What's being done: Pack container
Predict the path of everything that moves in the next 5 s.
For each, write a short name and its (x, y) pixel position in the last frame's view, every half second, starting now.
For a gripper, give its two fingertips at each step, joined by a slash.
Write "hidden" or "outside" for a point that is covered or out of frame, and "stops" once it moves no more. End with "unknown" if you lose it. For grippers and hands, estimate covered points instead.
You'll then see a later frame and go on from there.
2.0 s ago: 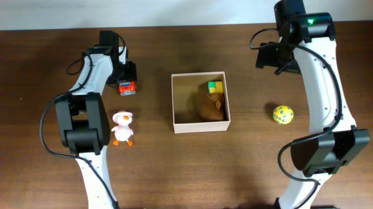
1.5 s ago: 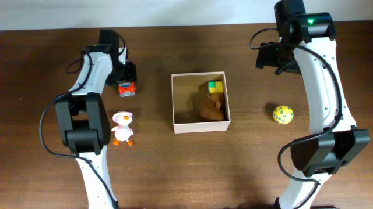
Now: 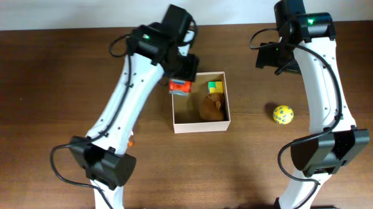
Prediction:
red and grey toy truck: (181, 79) (191, 87) (190, 91) (187, 91) (186, 94) (186, 96) (186, 96) (186, 95) (185, 96) (183, 99) (185, 102)
robot's left gripper: (176, 72)/(196, 74) (186, 82)/(206, 84) (179, 83)/(197, 83) (177, 84)/(194, 84) (176, 89)/(193, 88) (177, 91)/(194, 90) (177, 90)/(194, 90) (176, 90)/(193, 89) (176, 90)/(193, 89) (175, 89)/(195, 89) (174, 84)/(191, 84)

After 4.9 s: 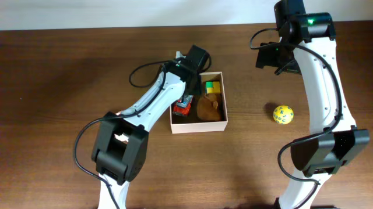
robot's left gripper: (174, 86)/(193, 86) (191, 80)/(197, 81) (196, 86)/(202, 88) (193, 97)/(197, 98) (189, 95)/(193, 95) (186, 88)/(195, 90) (145, 51)/(161, 51) (110, 53)/(127, 52) (109, 59)/(124, 59) (113, 102)/(126, 101) (116, 111)/(130, 111)

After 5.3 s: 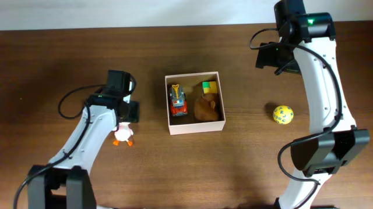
white toy duck with pink hat: (122, 128) (122, 128) (122, 128) (122, 128) (122, 128) (123, 123) (133, 90) (178, 96) (192, 105) (190, 111) (186, 118)
robot's left gripper: (112, 113)/(134, 114) (103, 122)/(130, 120) (110, 128)/(136, 126) (117, 128)/(130, 126) (114, 129)/(133, 127) (123, 127)/(125, 127) (130, 87)/(132, 87) (177, 92)/(178, 93) (189, 102)/(190, 103) (185, 107)/(189, 113) (181, 103)/(190, 117)

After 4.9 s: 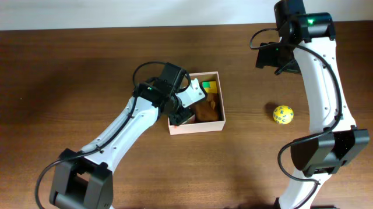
robot's left gripper: (182, 104)/(190, 116) (179, 93)/(190, 108) (133, 77)/(154, 83) (101, 82)/(131, 78) stops
robot's right gripper: (264, 65)/(295, 70) (264, 65)/(295, 70) (264, 65)/(295, 70) (264, 65)/(295, 70) (263, 59)/(294, 65) (285, 79)/(318, 85) (285, 85)/(317, 91) (281, 99)/(310, 106) (275, 108)/(302, 114) (272, 111)/(298, 116) (272, 109)/(298, 115)

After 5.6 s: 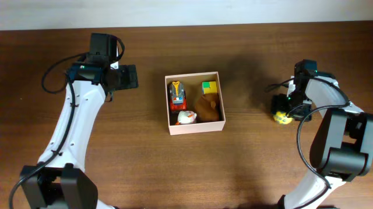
yellow ball with blue marks: (283, 114) (284, 115) (278, 109) (257, 83) (219, 80) (206, 84) (200, 89) (195, 92) stops
robot's right gripper: (272, 114)/(294, 119) (276, 115)/(289, 119) (275, 110)/(288, 113) (250, 81)/(264, 81) (207, 79)/(219, 75) (190, 84)/(201, 79) (189, 88)/(200, 84) (184, 89)/(204, 81) (188, 90)/(207, 82) (228, 64)/(257, 60) (241, 62)/(270, 60)

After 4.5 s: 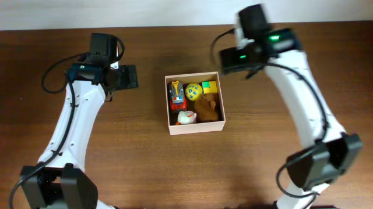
robot's right gripper: (228, 64)/(257, 60) (241, 62)/(270, 60) (241, 62)/(270, 60) (241, 62)/(270, 60) (255, 42)/(291, 40) (300, 91)/(352, 81) (274, 129)/(312, 124) (265, 129)/(299, 124) (265, 128)/(297, 126) stops

